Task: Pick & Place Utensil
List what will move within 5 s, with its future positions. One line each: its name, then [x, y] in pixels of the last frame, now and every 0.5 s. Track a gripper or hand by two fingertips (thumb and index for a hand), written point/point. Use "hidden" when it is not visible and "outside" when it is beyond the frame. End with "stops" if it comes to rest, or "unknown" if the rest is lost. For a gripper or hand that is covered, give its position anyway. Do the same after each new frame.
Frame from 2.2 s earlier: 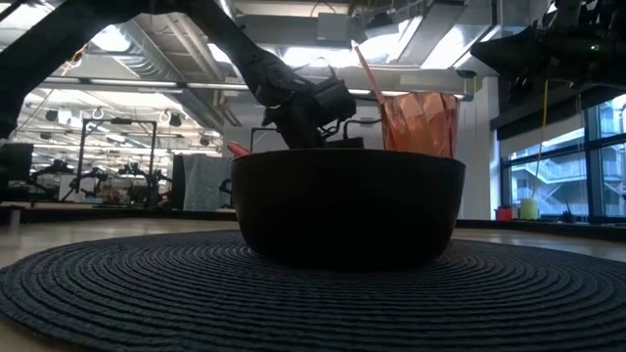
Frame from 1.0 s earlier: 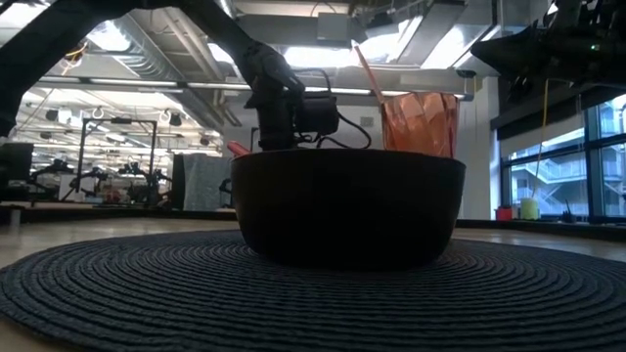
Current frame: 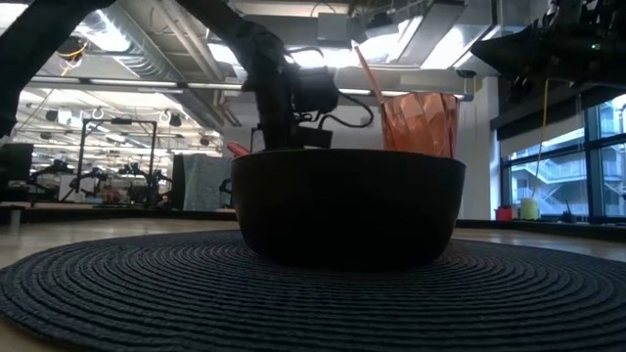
robot's left gripper: [298, 206]/[297, 206] [310, 202]/[309, 202] [339, 189]/[337, 190] [336, 217]/[335, 217] [333, 220]/[332, 220] [318, 226]/[317, 227] [299, 233]/[299, 233] [274, 235]/[274, 235] [233, 236]/[232, 236] [239, 226]/[237, 226] [255, 222]/[251, 222]
robot's right gripper: [472, 42]/[472, 44] [473, 40]/[472, 43] [473, 38]/[473, 40] [474, 36]/[473, 38] [474, 35]/[473, 37] [474, 35]/[473, 37] [474, 35]/[474, 37] [475, 33]/[474, 35] stops

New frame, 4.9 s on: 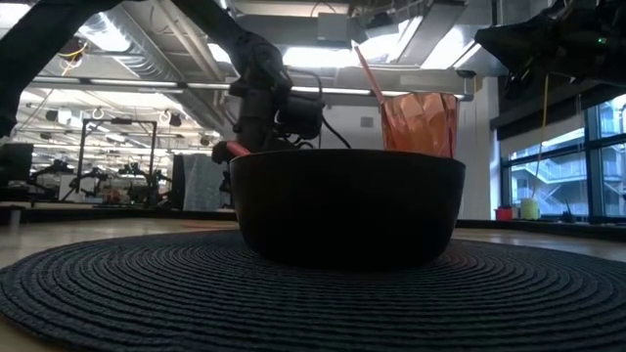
pink-handled spoon: [235, 227] [235, 227] [235, 227] [235, 227] [235, 227] [235, 227] [235, 227] [235, 227] [235, 225] [236, 220] [240, 210]
robot's left gripper: [249, 222]/[245, 222] [261, 221]/[255, 222] [263, 221]/[258, 221] [258, 229]/[252, 229] [258, 233]/[255, 234] [255, 241]/[255, 241] [256, 235]/[256, 235] [259, 228]/[259, 228] [259, 227]/[259, 227] [260, 220]/[260, 220] [257, 215]/[257, 215]

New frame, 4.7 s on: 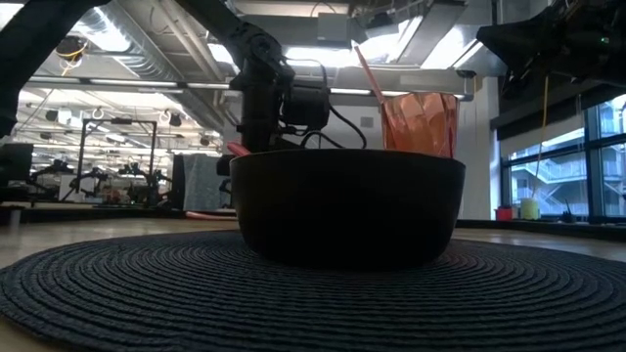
pink-handled spoon: [237, 218] [242, 204] [243, 183] [244, 170] [243, 168] [242, 167] [247, 154] [253, 147] [279, 145] [319, 144] [323, 154]
pink straw: [398, 137] [398, 137] [398, 137] [397, 135] [396, 132] [397, 133] [403, 122] [417, 116] [428, 115] [434, 115] [434, 115]
robot's left gripper: [260, 220]/[260, 220] [258, 207]/[258, 207] [262, 173]/[262, 173] [262, 167]/[262, 167] [262, 167]/[262, 167] [259, 164]/[259, 164] [257, 156]/[257, 156] [258, 150]/[258, 151] [294, 127]/[294, 127] [321, 149]/[320, 149] [329, 159]/[329, 159]

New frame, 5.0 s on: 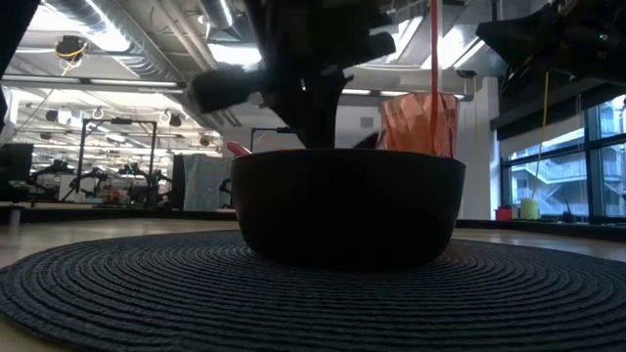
pink-handled spoon: [323, 154] [323, 166] [319, 170] stops
black bowl: [347, 207] [334, 207] stops
robot's left gripper: [329, 159]/[329, 159] [333, 174]/[333, 174] [342, 161]/[332, 166] [322, 79]/[312, 87] [215, 8]/[215, 8] outside [147, 8]/[147, 7] [155, 44]/[155, 44] [146, 56]/[145, 56] [149, 56]/[149, 55] [162, 61]/[162, 61]
robot's right gripper: [478, 23]/[477, 25] [480, 19]/[479, 22] [481, 17]/[480, 20] [481, 18]/[479, 21] [477, 31]/[475, 34] [480, 31]/[480, 31] [489, 27]/[489, 27] [496, 24]/[496, 24] [497, 29]/[497, 29] [496, 32]/[496, 32] [493, 40]/[493, 40]

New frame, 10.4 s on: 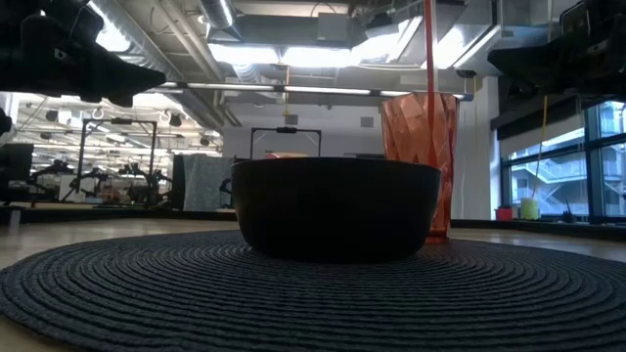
hand on the left: outside outside outside outside [161, 140]/[166, 148] [305, 154]/[309, 161] [465, 159]/[468, 168] outside outside [525, 159]/[529, 167] outside

